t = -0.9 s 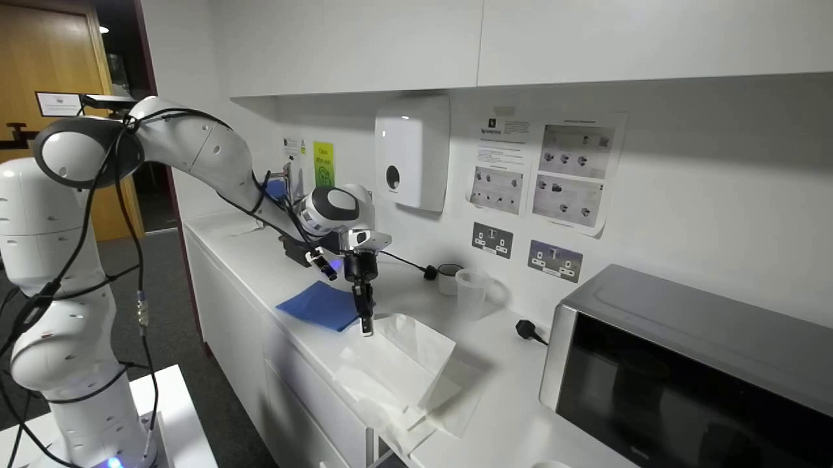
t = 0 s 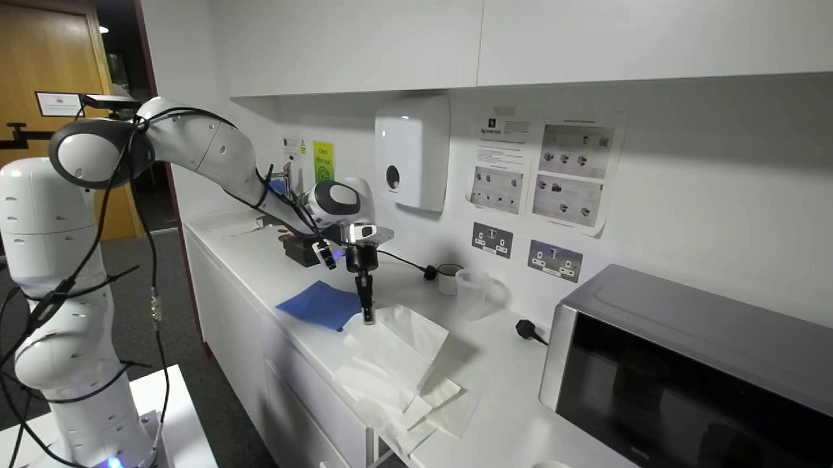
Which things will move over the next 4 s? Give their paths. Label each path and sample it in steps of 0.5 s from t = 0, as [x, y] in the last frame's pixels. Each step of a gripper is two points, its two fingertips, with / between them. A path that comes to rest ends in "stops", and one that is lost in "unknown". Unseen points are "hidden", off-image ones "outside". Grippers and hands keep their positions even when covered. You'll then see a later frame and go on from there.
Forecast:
white paper towel: [397, 347] [392, 355] [385, 363] stops
gripper: [370, 324]/[370, 324] [366, 325]/[366, 326] [365, 321]/[365, 324] [359, 323]/[355, 316] [350, 315]/[344, 300] [348, 294]/[335, 284] [334, 263]/[318, 260] [324, 239]/[308, 237] unknown

